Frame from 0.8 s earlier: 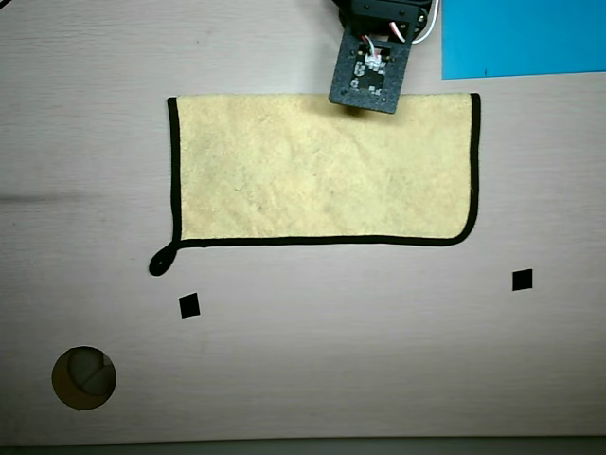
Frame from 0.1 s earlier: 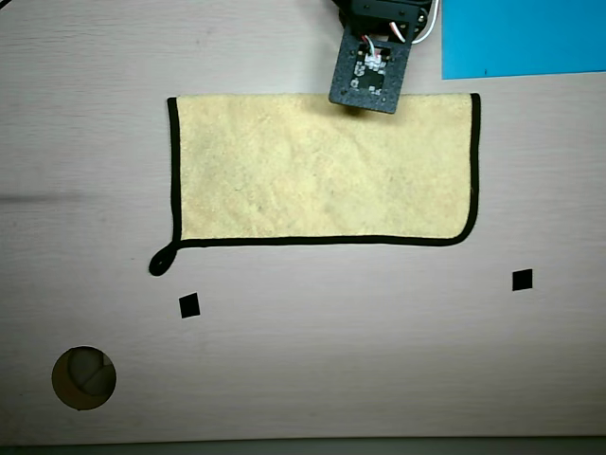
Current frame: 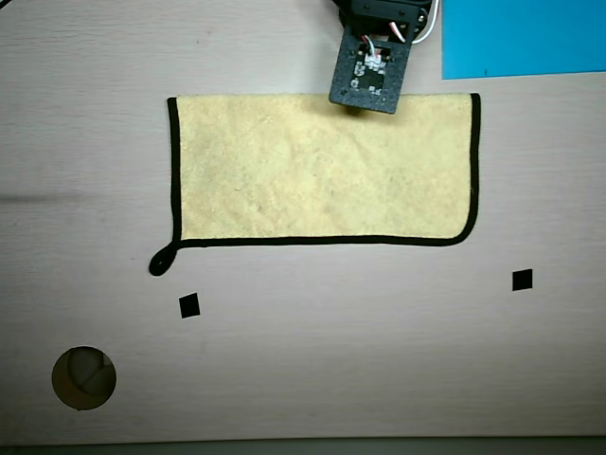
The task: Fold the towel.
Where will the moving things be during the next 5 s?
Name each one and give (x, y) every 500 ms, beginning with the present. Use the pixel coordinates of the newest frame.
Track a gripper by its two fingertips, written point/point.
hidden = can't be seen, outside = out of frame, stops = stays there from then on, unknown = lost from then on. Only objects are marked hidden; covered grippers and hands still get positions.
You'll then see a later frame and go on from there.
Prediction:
gripper: (365, 54)/(365, 54) (365, 54)/(365, 54) (365, 54)/(365, 54) (365, 54)/(365, 54) (349, 48)/(350, 49) (262, 48)/(258, 72) (220, 90)/(204, 121) (214, 103)/(202, 131) (223, 120)/(219, 138) (211, 133)/(211, 134) (205, 132)/(205, 132)

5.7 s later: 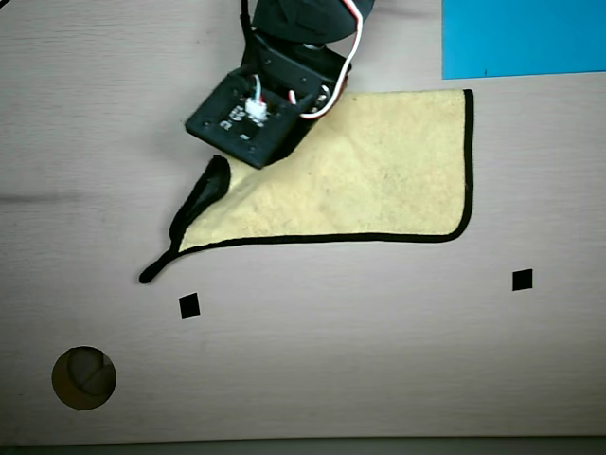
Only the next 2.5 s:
yellow towel with black trim: (334, 171) (369, 179) (390, 178) (401, 171) (401, 164) (405, 158)
gripper: (253, 165)/(253, 165) (333, 168)/(333, 168) (393, 161)/(393, 161) (426, 136)/(426, 136) (423, 100)/(432, 103) (439, 80)/(468, 95)

